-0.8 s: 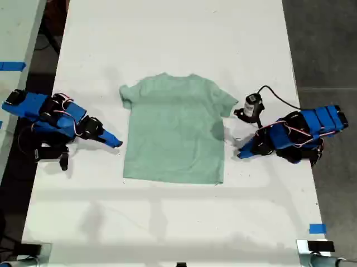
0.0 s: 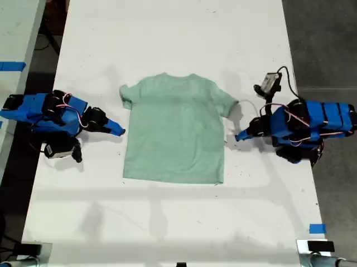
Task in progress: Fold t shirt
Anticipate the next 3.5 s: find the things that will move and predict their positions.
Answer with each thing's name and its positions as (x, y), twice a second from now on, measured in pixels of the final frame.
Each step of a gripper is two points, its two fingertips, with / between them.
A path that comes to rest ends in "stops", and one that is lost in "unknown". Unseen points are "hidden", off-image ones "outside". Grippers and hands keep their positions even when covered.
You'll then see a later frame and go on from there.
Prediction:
mint green t-shirt: (176, 127) (176, 127) (178, 127) (181, 126) (172, 127) (166, 127) stops
robot's right gripper: (243, 138)/(239, 138) (239, 103)/(223, 99) (234, 108)/(226, 106) (224, 97)/(223, 97) (193, 105)/(192, 105) (188, 108)/(169, 112) (230, 92)/(216, 87) (242, 142)/(233, 139)

